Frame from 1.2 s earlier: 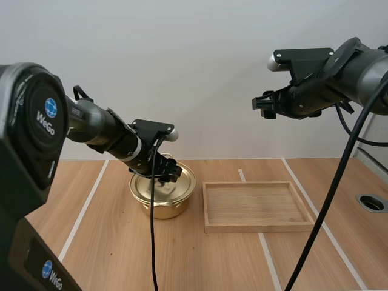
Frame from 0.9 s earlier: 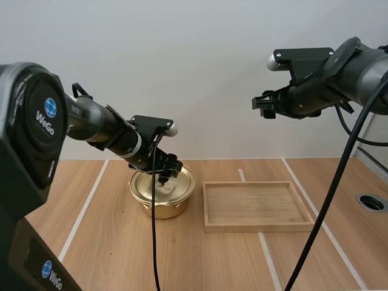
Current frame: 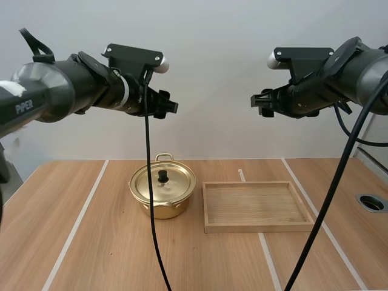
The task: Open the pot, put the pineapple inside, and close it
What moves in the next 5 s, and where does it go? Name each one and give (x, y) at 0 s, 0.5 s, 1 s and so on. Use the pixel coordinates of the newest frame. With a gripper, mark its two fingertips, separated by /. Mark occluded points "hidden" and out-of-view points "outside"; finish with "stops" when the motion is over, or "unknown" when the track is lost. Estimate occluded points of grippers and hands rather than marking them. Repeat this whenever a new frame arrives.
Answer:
left black gripper: (157, 116)/(162, 116) (129, 87)/(134, 87) (110, 76)/(115, 77) (104, 94)/(110, 94) (101, 106)/(106, 106) (101, 110)/(107, 109) (96, 158)/(101, 158) (96, 166)/(101, 166) (97, 175)/(102, 175) (98, 182)/(104, 183) (104, 187)/(109, 187)
right black gripper: (265, 115)/(270, 115) (280, 95)/(285, 95) (289, 88)/(294, 89) (289, 102)/(294, 102) (288, 118)/(294, 118) (287, 137)/(293, 137) (272, 186)/(277, 187) (276, 194)/(281, 194) (280, 202)/(285, 201) (283, 208)/(288, 207) (284, 208)/(289, 207)

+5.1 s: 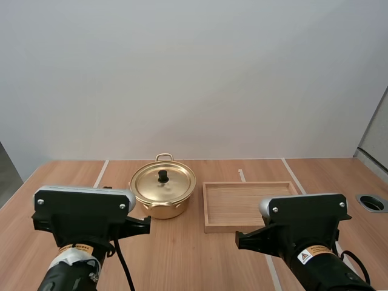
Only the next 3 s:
left black gripper: (105, 188)/(110, 188) (108, 193)/(113, 193) (109, 198)/(114, 199) stops

